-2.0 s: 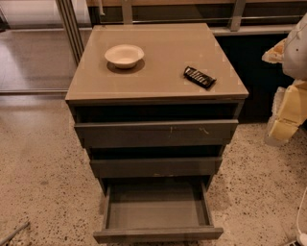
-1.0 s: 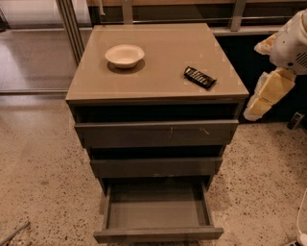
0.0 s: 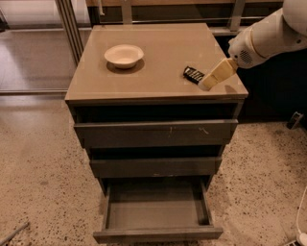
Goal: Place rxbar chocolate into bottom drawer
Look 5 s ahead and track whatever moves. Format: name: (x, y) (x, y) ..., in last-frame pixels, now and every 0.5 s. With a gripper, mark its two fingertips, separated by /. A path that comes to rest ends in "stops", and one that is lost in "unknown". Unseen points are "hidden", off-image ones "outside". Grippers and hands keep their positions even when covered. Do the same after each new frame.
gripper with yellow fingers: (202, 87)/(230, 43) (201, 86)/(230, 43) (199, 85)/(230, 45) (192, 83)/(224, 49) (186, 82)/(217, 49) (185, 85)/(214, 54) (184, 89)/(210, 61) (184, 87)/(207, 65) (186, 85)/(200, 69) (187, 82)/(196, 71) (186, 80)/(193, 70)

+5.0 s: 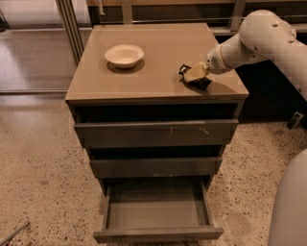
black chocolate rxbar: (195, 77) (196, 76) (199, 77) (203, 80) (203, 79) (207, 91) (206, 111) (204, 132) (203, 145) (201, 157) (198, 172)
gripper with yellow fingers: (186, 80)/(193, 70) (187, 79)/(194, 70) (190, 80)/(196, 70) (194, 84)/(199, 71) (195, 83)/(199, 70) (198, 96)/(201, 83) (196, 116)/(198, 102) (195, 137)/(196, 123) (195, 150)/(195, 136) (194, 162)/(195, 149) (191, 177)/(192, 165)

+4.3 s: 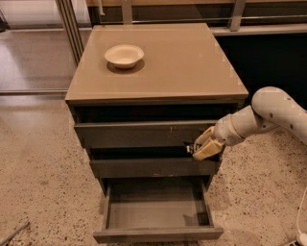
black chocolate rxbar: (202, 151) (199, 167) (196, 183) (193, 194) (191, 198) (190, 202) (188, 202) (187, 202) (183, 200) (179, 199) (178, 198)
gripper with yellow fingers: (195, 157)/(196, 144) (192, 172)/(193, 159) (189, 187)/(190, 175) (187, 198)/(188, 187) (186, 202)/(186, 190) (184, 206)/(185, 194) (182, 207)/(184, 195) (182, 207)/(183, 194) (176, 207)/(179, 194) (174, 204)/(175, 191) (173, 203)/(174, 191)

